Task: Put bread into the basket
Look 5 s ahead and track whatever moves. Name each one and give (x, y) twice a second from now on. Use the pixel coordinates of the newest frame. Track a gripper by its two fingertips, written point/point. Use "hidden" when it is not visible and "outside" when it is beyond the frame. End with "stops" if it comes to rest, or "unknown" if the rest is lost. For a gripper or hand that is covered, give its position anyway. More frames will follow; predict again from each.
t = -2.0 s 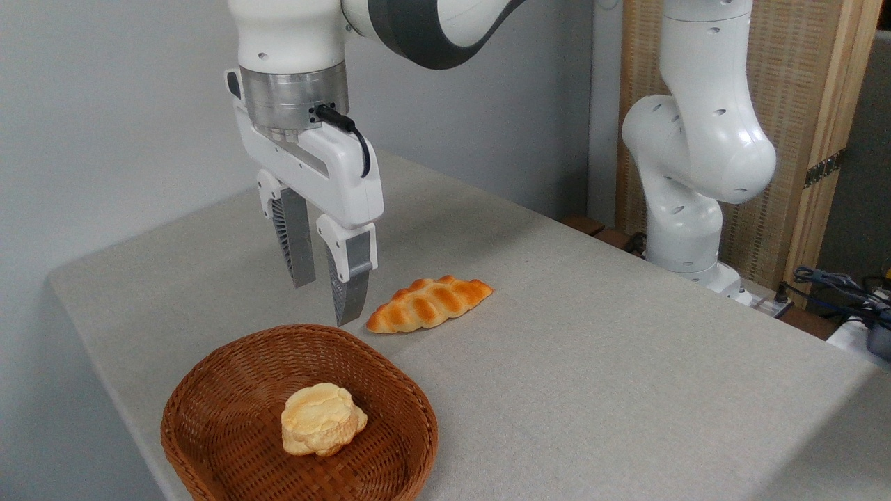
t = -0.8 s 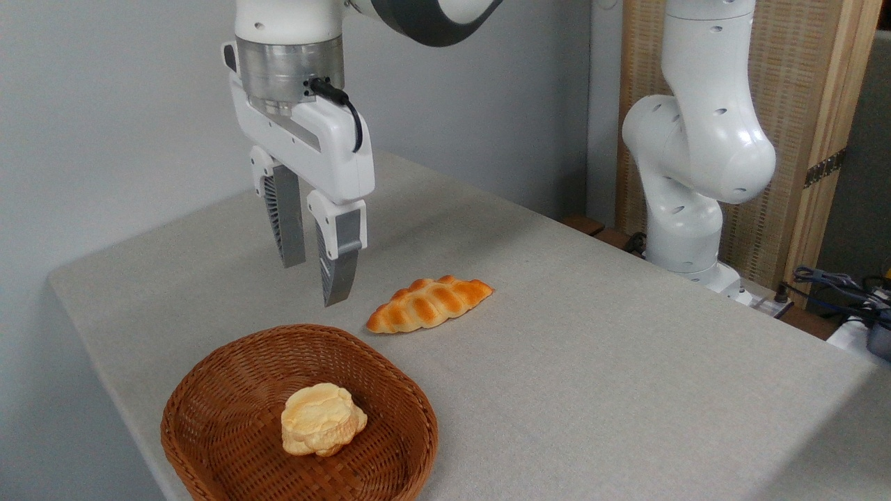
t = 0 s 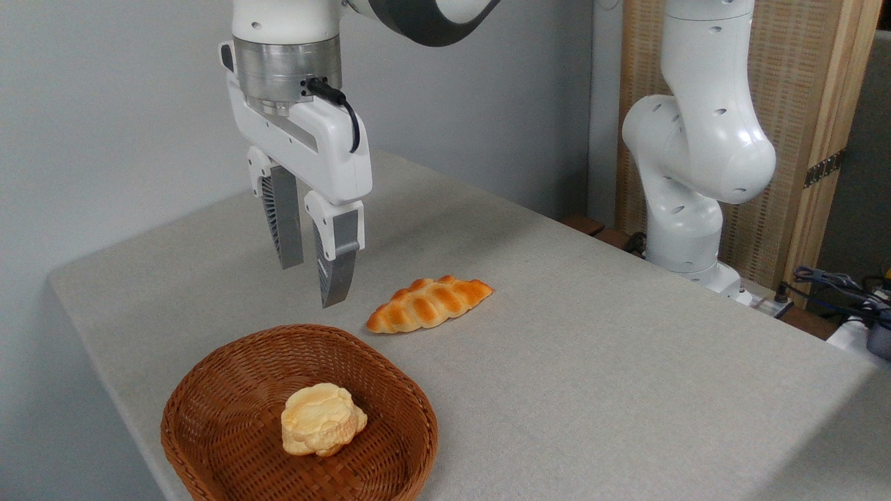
robot gripper: (291, 264)/(333, 303) (283, 256)/(324, 293) (276, 243)/(315, 279) (281, 245)/(322, 282) (285, 248)/(329, 284) (291, 244)/(336, 281) (315, 242)/(359, 278) (323, 243)/(367, 279) (323, 246)/(365, 281) (321, 248)/(361, 283) (319, 248)/(358, 284)

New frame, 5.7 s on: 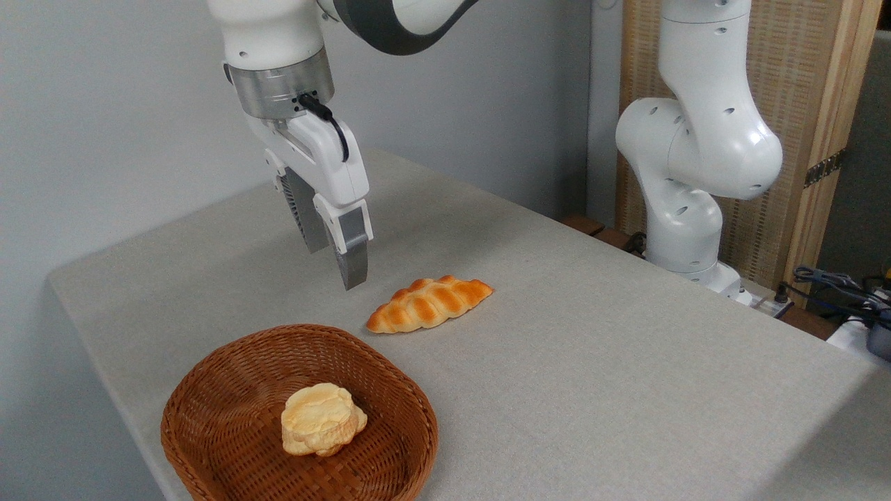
robot gripper: (317, 248)/(355, 285) (316, 249)/(356, 285) (318, 251)/(360, 288) (321, 255)/(365, 291) (322, 255)/(365, 291) (324, 254)/(368, 290) (341, 252)/(386, 288) (374, 253)/(412, 291) (403, 264)/(424, 304) (412, 277)/(429, 315) (413, 285)/(429, 321)

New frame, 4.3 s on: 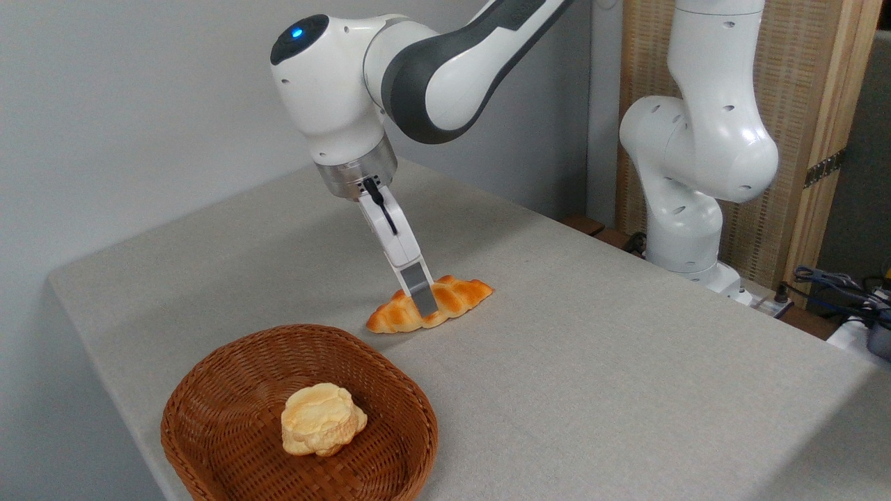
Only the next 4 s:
golden ridged bread roll: (429, 303) (429, 303) (429, 303) (426, 305) (372, 267) (285, 294) (250, 333) (238, 409) (238, 408)
robot gripper: (412, 273)/(429, 312) (412, 283)/(430, 320) (414, 288)/(427, 323) (411, 291)/(423, 317) (362, 250)/(372, 276) (276, 274)/(294, 302) (241, 310)/(263, 347) (223, 319)/(252, 367) (277, 276)/(316, 319)

